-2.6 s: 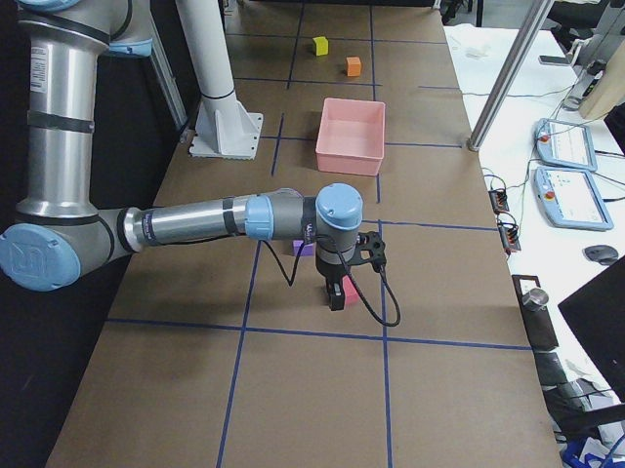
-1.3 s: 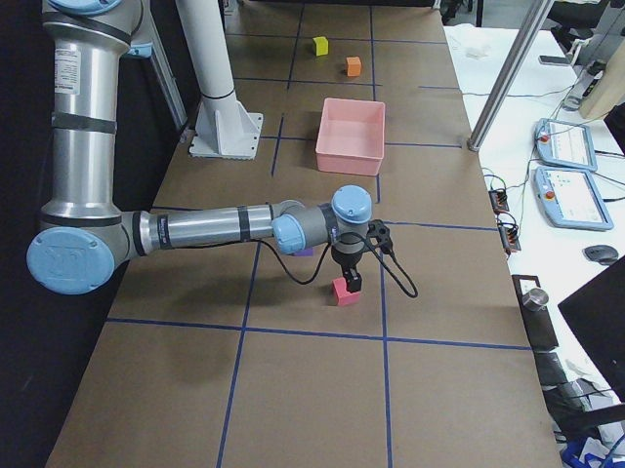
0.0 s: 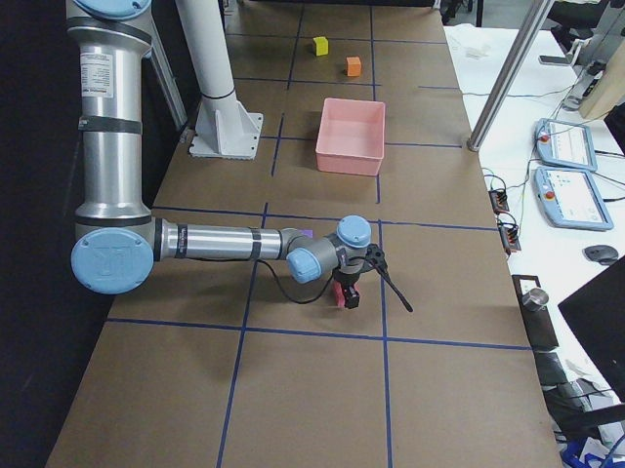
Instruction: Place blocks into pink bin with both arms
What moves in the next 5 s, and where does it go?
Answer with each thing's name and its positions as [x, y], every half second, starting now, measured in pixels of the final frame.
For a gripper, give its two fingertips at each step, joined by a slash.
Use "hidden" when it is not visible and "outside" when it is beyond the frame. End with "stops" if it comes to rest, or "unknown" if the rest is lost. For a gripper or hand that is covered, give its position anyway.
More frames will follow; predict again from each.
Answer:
red block: [345, 293] [353, 275] [362, 257] [363, 217] [361, 167] [357, 137] [349, 142] [342, 147] [342, 147] [342, 147] hidden
robot's left gripper: outside outside outside outside outside outside outside outside [359, 4]/[354, 12] [355, 22]/[356, 29] [353, 39]/[356, 48]
robot's right gripper: [338, 280]/[348, 304] [342, 281]/[349, 298] [354, 256]/[360, 273] [373, 201]/[375, 216] [369, 150]/[368, 164] [356, 124]/[352, 135] [343, 119]/[338, 132] [344, 111]/[340, 127] [367, 127]/[367, 145] [386, 165]/[395, 185] [387, 205]/[403, 228]

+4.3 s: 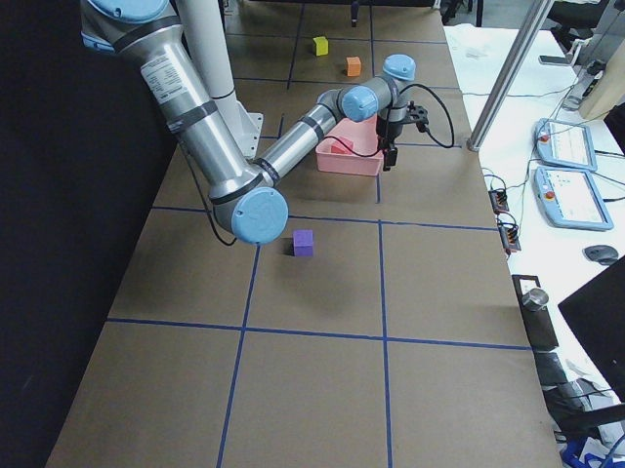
orange block: [353, 66] [353, 66] [353, 66] [354, 66] [359, 66] [364, 66] [365, 73] [361, 94] [359, 115] [358, 128] [358, 128]
robot's left gripper: [356, 16]/[354, 23] [354, 32]/[356, 41] [351, 48]/[354, 57] [350, 57]/[352, 67] [349, 63]/[351, 71] [355, 64]/[356, 70] [364, 65]/[366, 72] [359, 93]/[358, 100] [350, 104]/[349, 115] stops
robot's right gripper: [379, 149]/[385, 168] [389, 191]/[403, 213] [383, 215]/[399, 240] [381, 216]/[397, 241] [380, 218]/[396, 243] [374, 224]/[389, 250] [357, 235]/[371, 262] [353, 232]/[365, 259] [343, 221]/[351, 248] [326, 218]/[330, 243] [313, 218]/[315, 241]

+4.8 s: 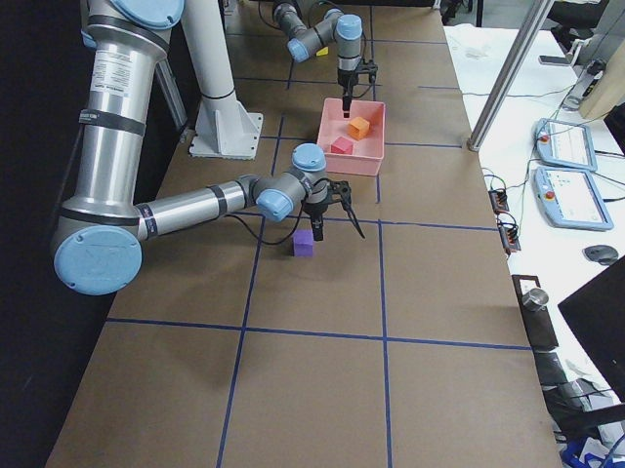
purple block: [303, 243] [303, 243] [303, 239] [305, 228] [312, 210] [328, 178] [345, 146] [356, 136] [361, 158] stops
robot's left gripper: [350, 102]/[348, 115] [350, 102]/[348, 115] [349, 103]/[347, 115] [352, 100]/[350, 113] [366, 76]/[361, 87] [367, 41]/[357, 51] [353, 29]/[343, 37] [345, 27]/[335, 35] [344, 27]/[333, 34] [339, 24]/[328, 31] [337, 26]/[325, 32]
robot's right gripper: [318, 216]/[320, 239] [307, 224]/[310, 246] [301, 233]/[303, 252] [300, 230]/[301, 245] [311, 201]/[312, 216] [332, 151]/[330, 165] [346, 122]/[341, 133] [358, 120]/[352, 131] [364, 119]/[357, 134] [369, 129]/[365, 145] [366, 143]/[365, 161]

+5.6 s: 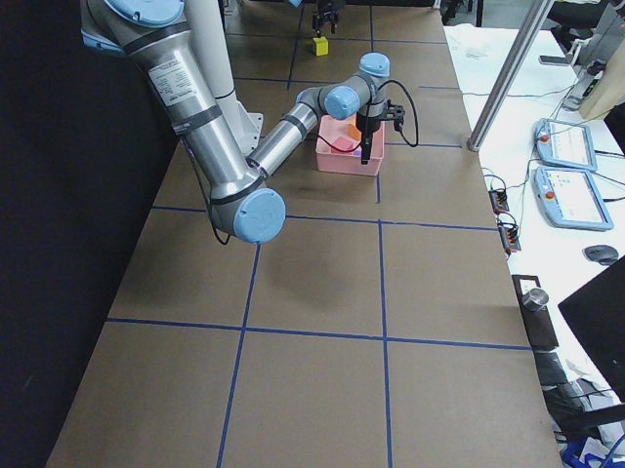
yellow block: [320, 46] [320, 46] [320, 46] [321, 46] [323, 45] [325, 45] [329, 49] [338, 59] [346, 70] [348, 85] [340, 107]
robot's left gripper: [333, 31]/[320, 35] [331, 31]/[318, 34] [330, 32]/[316, 36] [327, 36]/[313, 40] [325, 42]/[311, 45] [322, 47]/[313, 48] [339, 39]/[331, 41] [365, 27]/[358, 31] [363, 50]/[360, 56] [346, 87]/[345, 96] [340, 98]/[339, 111]
robot's right gripper: [365, 145]/[364, 163] [364, 145]/[364, 164] [364, 146]/[364, 165] [364, 148]/[363, 166] [363, 149]/[363, 167] [363, 150]/[362, 168] [364, 151]/[364, 169] [365, 157]/[368, 176] [366, 184]/[375, 206] [359, 225]/[373, 250] [353, 238]/[368, 265]

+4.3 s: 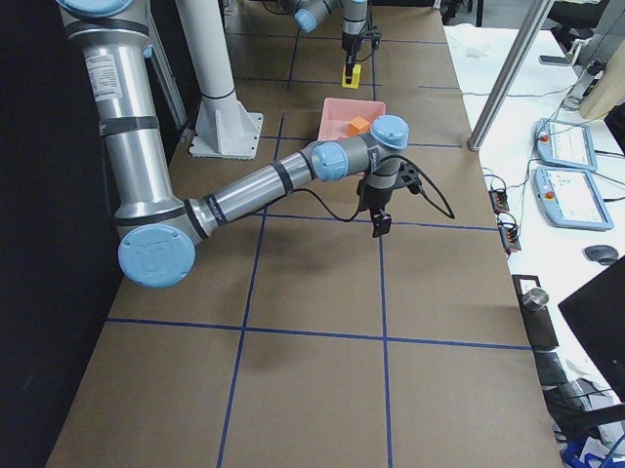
yellow block: [352, 76] [344, 98] [336, 121] [333, 128] stops
robot's left gripper: [351, 74]/[350, 81] [341, 99]/[340, 110] [342, 94]/[341, 108] [359, 70]/[354, 82] [377, 32]/[370, 43] outside/[362, 5] outside outside stops
robot's right gripper: [363, 210]/[376, 234] [354, 236]/[369, 262] [349, 244]/[364, 271] [330, 269]/[343, 299] [320, 281]/[328, 315] stops

